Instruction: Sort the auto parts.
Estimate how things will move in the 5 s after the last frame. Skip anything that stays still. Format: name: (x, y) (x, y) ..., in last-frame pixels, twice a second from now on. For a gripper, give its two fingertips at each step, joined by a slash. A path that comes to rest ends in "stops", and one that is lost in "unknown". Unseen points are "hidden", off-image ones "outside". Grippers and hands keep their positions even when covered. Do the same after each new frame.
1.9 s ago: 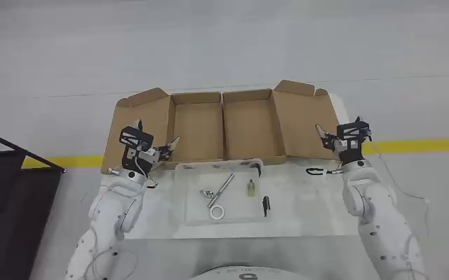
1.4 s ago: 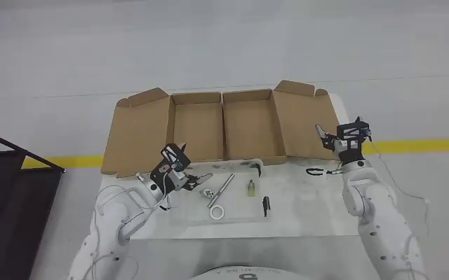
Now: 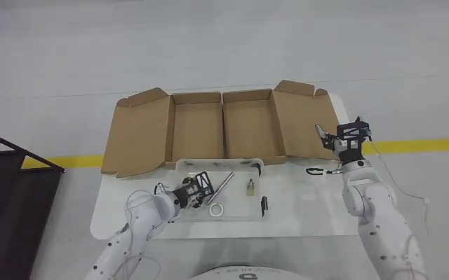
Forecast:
small silver metal fitting: hidden hidden hidden (212, 168) (207, 162) (187, 155) (163, 147) (138, 140) (135, 126) (146, 122) (174, 122)
robot's left gripper: (202, 173)/(211, 196) (206, 178)/(212, 194) (211, 181)/(212, 184) (213, 164)/(215, 166) (204, 156)/(206, 158) (187, 146)/(187, 145) (146, 137)/(142, 135) (142, 135)/(137, 134) (126, 118)/(123, 118) (135, 117)/(134, 118) (175, 113)/(176, 113)

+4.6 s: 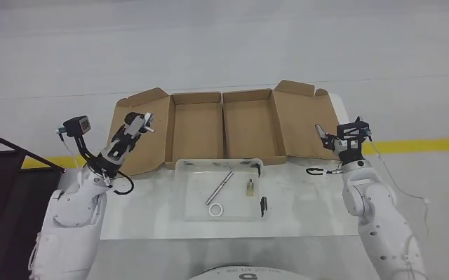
small silver metal fitting: (149, 122) (180, 122) (201, 123) (206, 126) (210, 130) (213, 131) (214, 131) (214, 131) (215, 129) (223, 123) (241, 115)
robot's left gripper: (142, 115)/(142, 116) (185, 116)/(186, 116) (194, 116)/(195, 117) (197, 118)/(198, 118) (206, 123)/(207, 122) (210, 125)/(210, 125) (211, 126)/(211, 126) (211, 126)/(212, 126) (213, 127)/(213, 127) (214, 130)/(215, 131) (199, 125)/(199, 124)
robot's right gripper: (312, 127)/(357, 118) (297, 132)/(343, 114) (276, 148)/(322, 119) (237, 173)/(267, 130) (220, 153)/(233, 131) (211, 151)/(222, 131) (210, 147)/(218, 133) (212, 141)/(214, 137) (213, 138)/(214, 137) (215, 136)/(215, 135) (248, 114)/(248, 114)

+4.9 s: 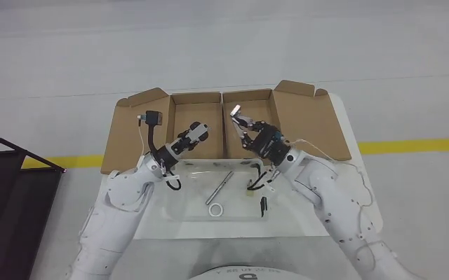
small silver metal fitting: (236, 113) (262, 123) (269, 128) hidden hidden (253, 122) stops
robot's left gripper: (204, 127)/(205, 126) (189, 121)/(188, 120) (190, 122)/(190, 121) (190, 122)/(190, 121) (190, 122)/(190, 121) (190, 122)/(190, 121) (190, 122)/(190, 121) (194, 124)/(201, 132) (195, 130)/(213, 144) (208, 153)/(233, 185) (217, 174)/(226, 187)
robot's right gripper: (231, 122)/(232, 121) (266, 128)/(266, 128) (264, 130)/(265, 130) (257, 135)/(276, 121) (250, 131)/(283, 107) (257, 116)/(295, 94) (272, 112)/(309, 94) (293, 114)/(328, 99) stops

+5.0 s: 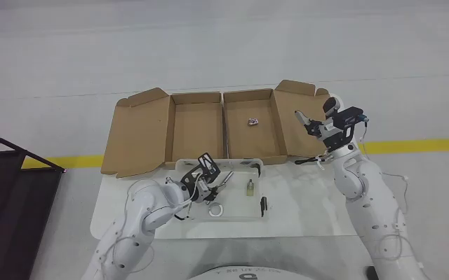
long silver metal rod: (220, 188) (220, 188) (219, 187) (218, 185) (217, 181) (226, 192) (230, 196) (229, 196) (228, 194) (224, 190) (222, 187)
silver metal ring: (216, 210) (216, 210) (216, 210) (216, 210) (217, 208) (224, 208) stops
robot's left gripper: (217, 174)/(226, 187) (215, 176)/(224, 189) (212, 178)/(221, 192) (215, 184)/(217, 186) (218, 179)/(219, 180) (209, 175)/(209, 175) (219, 182)/(225, 194) (230, 189)/(234, 201) (229, 185)/(233, 195) (228, 184)/(231, 192) (219, 177)/(222, 184)

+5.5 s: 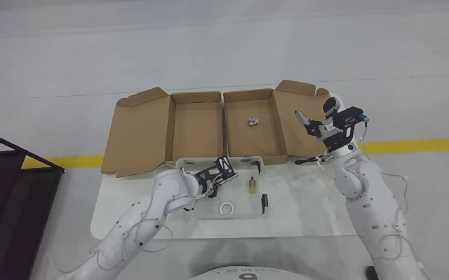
long silver metal rod: (220, 184) (219, 182) (221, 177) (224, 173) (215, 154) (193, 132) (172, 130) (152, 129) (142, 128) (148, 125) (170, 129)
robot's left gripper: (217, 178)/(221, 186) (219, 182)/(219, 183) (220, 175)/(220, 175) (224, 172)/(224, 173) (220, 151)/(220, 151) (194, 132)/(193, 132) (178, 128)/(177, 128) (163, 126)/(162, 125) (139, 128)/(138, 128) (151, 124)/(150, 124) (174, 130)/(173, 130)

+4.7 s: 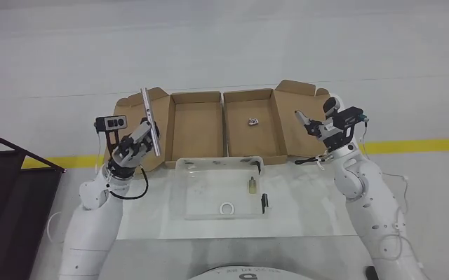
long silver metal rod: (152, 122) (182, 134) (197, 146) (212, 158) (218, 160) (222, 159) (224, 156) (227, 153) (233, 149) (240, 144) (248, 140)
robot's left gripper: (152, 122)/(151, 122) (183, 134)/(183, 134) (196, 146)/(196, 146) (214, 158)/(214, 158) (220, 160)/(220, 160) (220, 161)/(220, 161) (219, 160)/(219, 160) (214, 154)/(216, 160) (195, 145)/(194, 149) stops
robot's right gripper: (293, 114)/(328, 99) (276, 133)/(296, 111) (278, 141)/(278, 121) (248, 141)/(240, 135) (234, 141)/(226, 138) (222, 140)/(218, 140) (217, 143)/(217, 143) (222, 137)/(222, 137) (294, 99)/(293, 99) (271, 111)/(271, 111) (250, 122)/(251, 122)

